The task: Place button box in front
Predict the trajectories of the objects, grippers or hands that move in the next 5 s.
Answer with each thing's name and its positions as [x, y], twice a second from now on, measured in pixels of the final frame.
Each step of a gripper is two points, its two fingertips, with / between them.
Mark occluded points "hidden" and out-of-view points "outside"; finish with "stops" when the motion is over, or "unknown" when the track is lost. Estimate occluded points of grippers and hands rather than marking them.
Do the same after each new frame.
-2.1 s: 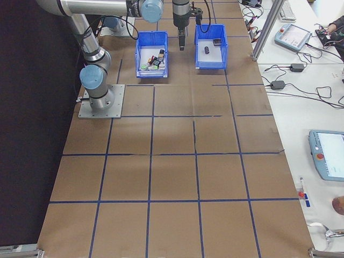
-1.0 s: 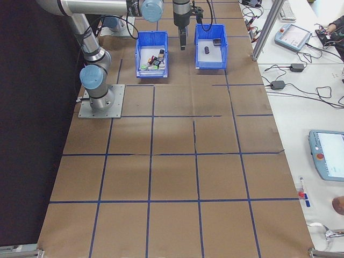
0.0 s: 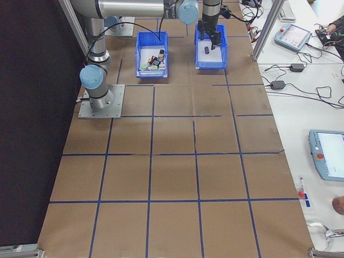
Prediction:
blue bin with colorful buttons: [152, 55] [152, 55] [152, 55] [152, 55] [152, 55] [152, 55] [152, 55] [153, 55] [154, 55] [158, 50] [168, 39]
blue bin with two dark parts: [211, 47] [211, 47] [211, 47] [211, 47] [211, 47] [211, 47] [212, 47] [217, 48] [221, 48] [224, 55] [224, 71]
left gripper: outside outside outside outside [133, 31]/[148, 31] [132, 37]/[147, 37] [133, 42]/[147, 42] [135, 43]/[146, 43] [138, 44]/[145, 44] [143, 39]/[148, 39] [151, 27]/[156, 27]
right gripper: [213, 48]/[202, 41] [226, 44]/[211, 39] [224, 41]/[209, 37] [214, 37]/[199, 35] [205, 34]/[191, 34] [203, 37]/[190, 37] [203, 40]/[190, 40] [205, 39]/[196, 40] [208, 39]/[202, 39] [209, 45]/[204, 46] [207, 60]/[202, 61]

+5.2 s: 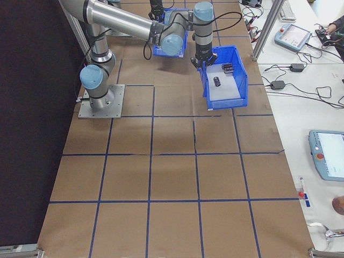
blue bin with colorful buttons: [172, 33] [194, 32] [210, 38] [220, 45] [219, 48] [218, 50] stops
blue bin with two dark parts: [224, 78] [204, 84] [188, 85] [175, 81] [172, 78] [168, 74] [166, 73] [166, 69] [166, 63] [167, 60] [168, 57]
left gripper: [155, 21]/[160, 21] [178, 21]/[182, 21] [194, 27]/[198, 27] [203, 34]/[208, 34] [201, 27]/[210, 27] [199, 20]/[213, 21] outside outside outside outside outside
right gripper: [206, 67]/[202, 68] [186, 72]/[181, 73] [169, 72]/[164, 73] [157, 69]/[153, 70] [155, 66]/[150, 66] [152, 63]/[147, 63] [151, 61]/[146, 61] [152, 57]/[147, 57] [153, 52]/[148, 52] [154, 49]/[150, 49] [156, 46]/[151, 46]

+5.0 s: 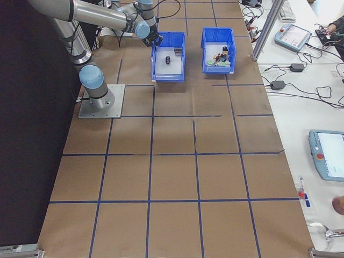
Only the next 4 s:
right gripper: [156, 46]/[152, 46] [154, 47]/[150, 47] [152, 48]/[148, 48] [155, 47]/[148, 47] [160, 45]/[148, 46] [166, 45]/[153, 45] [176, 48]/[167, 45] [185, 51]/[180, 45] [190, 51]/[190, 44]

